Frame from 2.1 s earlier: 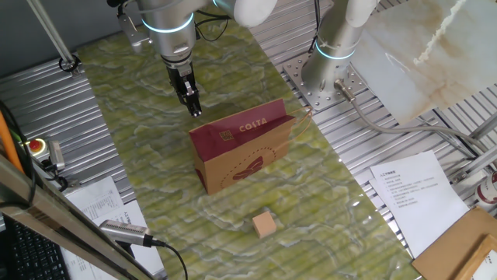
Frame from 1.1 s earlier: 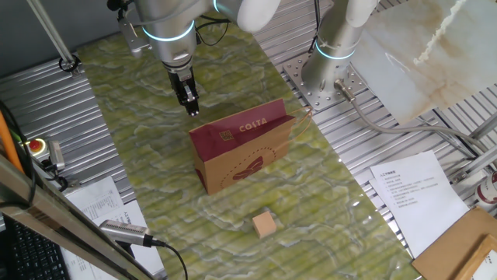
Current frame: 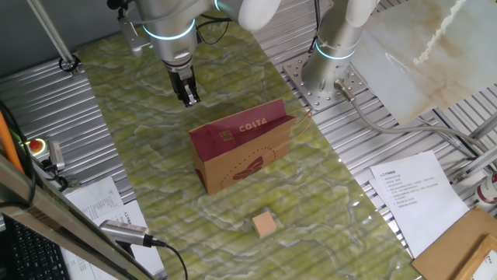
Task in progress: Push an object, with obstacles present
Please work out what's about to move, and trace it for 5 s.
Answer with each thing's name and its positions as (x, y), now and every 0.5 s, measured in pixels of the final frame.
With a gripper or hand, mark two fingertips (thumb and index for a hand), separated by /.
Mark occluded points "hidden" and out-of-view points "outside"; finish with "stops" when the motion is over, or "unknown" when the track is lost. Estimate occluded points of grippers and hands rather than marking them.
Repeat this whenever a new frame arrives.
gripper: (187, 105)/(187, 105) (187, 105)/(187, 105) (187, 104)/(187, 104) (186, 103)/(186, 103) (186, 110)/(186, 110) (189, 117)/(189, 117) (187, 120)/(187, 120) (188, 119)/(188, 119) (187, 119)/(187, 119) (187, 119)/(187, 119) (193, 124)/(193, 124)

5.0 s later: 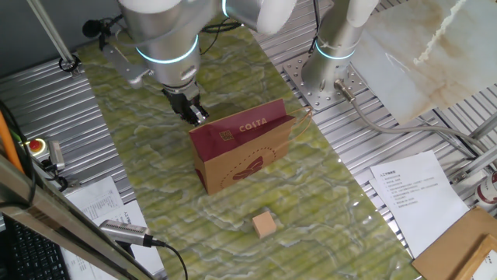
gripper: (192, 122)/(192, 122) (212, 141)/(212, 141) (219, 148)/(219, 148) (219, 149)/(219, 149) (236, 163)/(236, 163) (251, 175)/(251, 175) (252, 176)/(252, 176) (269, 178)/(269, 178) (283, 189)/(283, 189) stops

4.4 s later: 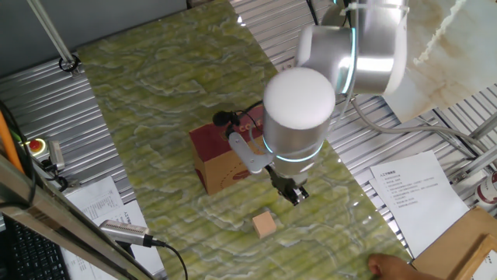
gripper: (284, 192)/(284, 192) (283, 193)/(283, 193) (283, 194)/(283, 194) (282, 196)/(282, 196) (281, 203)/(281, 203) (281, 202)/(281, 202) (281, 203)/(281, 203) (285, 208)/(285, 208) (283, 213)/(283, 213) (281, 217)/(281, 217) (276, 215)/(276, 215)

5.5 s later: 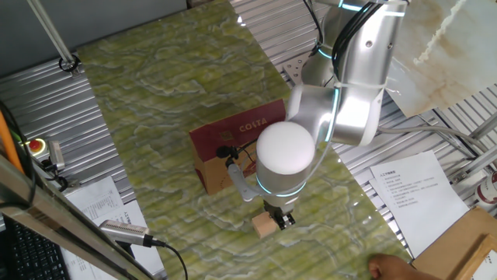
small wooden block: (264, 225) (263, 225) (262, 226) (261, 227) (259, 228) (258, 228) (256, 229) (254, 229) (252, 230) stops
gripper: (275, 215)/(275, 215) (276, 215)/(276, 215) (277, 216)/(277, 216) (277, 217)/(277, 217) (274, 223)/(274, 223) (272, 224)/(272, 224) (271, 224)/(271, 224) (268, 225)/(268, 225) (260, 223)/(260, 223) (243, 220)/(243, 220) (217, 211)/(217, 211)

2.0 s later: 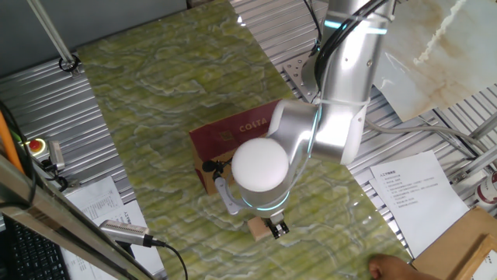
small wooden block: (259, 228) (258, 228) (256, 229) (254, 229) (252, 230) (251, 230) (249, 230) (247, 231) (245, 231) stops
gripper: (274, 222)/(274, 222) (272, 224)/(272, 224) (271, 224)/(271, 224) (268, 225)/(268, 225) (261, 223)/(261, 223) (244, 220)/(244, 220) (218, 211)/(218, 211) (184, 193)/(184, 193) (153, 169)/(153, 169) (134, 147)/(134, 147) (124, 132)/(124, 132)

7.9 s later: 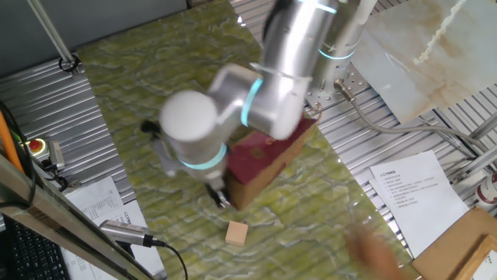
brown and maroon Costa paper bag: (266, 159) (294, 167) (350, 159) (365, 150) (290, 131) (252, 139) (244, 143) (233, 142) stops
human hand: (347, 245)/(352, 224) (322, 159)/(325, 139) (388, 148)/(385, 138) (390, 128)/(386, 117) (315, 136)/(312, 124) (276, 146)/(273, 134) (284, 145)/(283, 131) (273, 146)/(276, 132) (344, 245)/(350, 223) outside outside
gripper: (221, 198)/(221, 198) (251, 220)/(251, 220) (262, 229)/(262, 229) stops

